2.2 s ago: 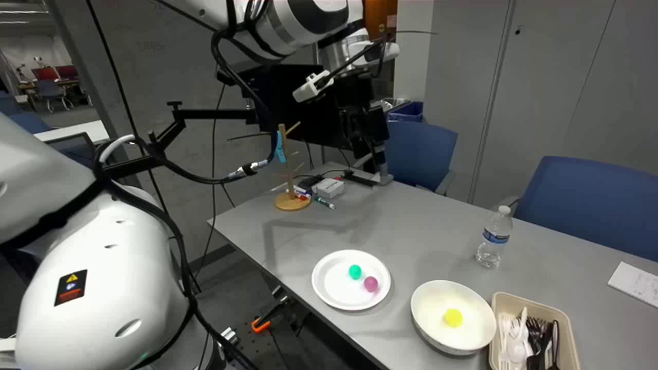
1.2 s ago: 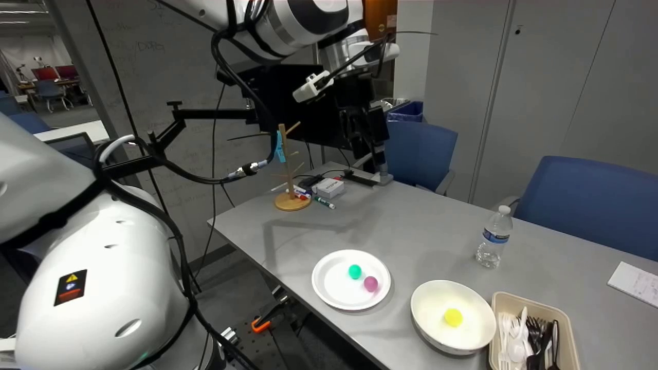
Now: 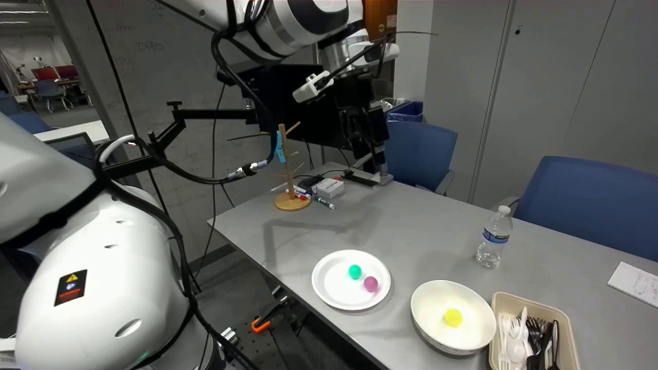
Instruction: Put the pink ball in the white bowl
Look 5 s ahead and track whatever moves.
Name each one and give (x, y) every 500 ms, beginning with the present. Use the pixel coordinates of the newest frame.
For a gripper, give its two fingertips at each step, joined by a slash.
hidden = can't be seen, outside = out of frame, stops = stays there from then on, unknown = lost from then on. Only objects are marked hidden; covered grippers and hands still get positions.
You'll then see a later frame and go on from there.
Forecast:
gripper: (381, 163)/(362, 158) (381, 164)/(361, 159) (390, 144)/(369, 139) (398, 142)/(378, 136) (400, 151)/(380, 145) (397, 199)/(381, 188) (388, 216)/(376, 203) (387, 225)/(376, 211) (385, 253)/(381, 235) (380, 274)/(380, 255) (382, 276)/(381, 257)

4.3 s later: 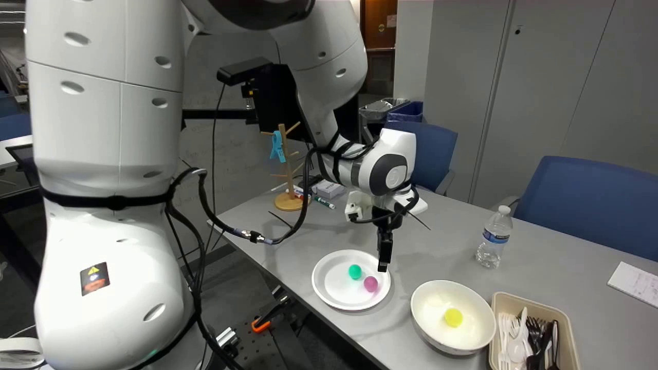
pink ball: (371, 284) (371, 284) (371, 284) (371, 284) (371, 284) (371, 284) (373, 281) (380, 275) (398, 274) (416, 274) (424, 273)
gripper: (382, 270)/(381, 251) (381, 274)/(380, 255) (385, 284)/(385, 264) (379, 288)/(381, 267) (371, 288)/(373, 269) (369, 290)/(371, 281) (367, 290)/(369, 280) (375, 281)/(376, 272) (398, 283)/(399, 273) (414, 280)/(417, 269) (422, 282)/(425, 271)

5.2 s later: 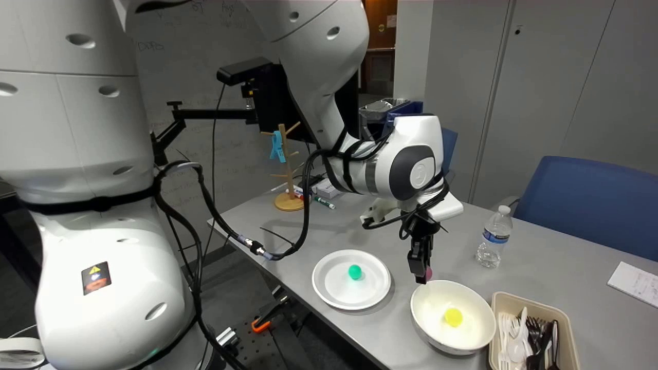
pink ball: (424, 273) (446, 301) (463, 320) (463, 322) (457, 321) (450, 321) (444, 321) (445, 328) stops
gripper: (422, 282)/(425, 271) (440, 309)/(444, 297) (458, 328)/(463, 316) (458, 331)/(464, 320) (454, 324)/(465, 301) (449, 305)/(461, 284) (432, 276)/(439, 255) (408, 256)/(408, 235) (400, 252)/(398, 231) stops

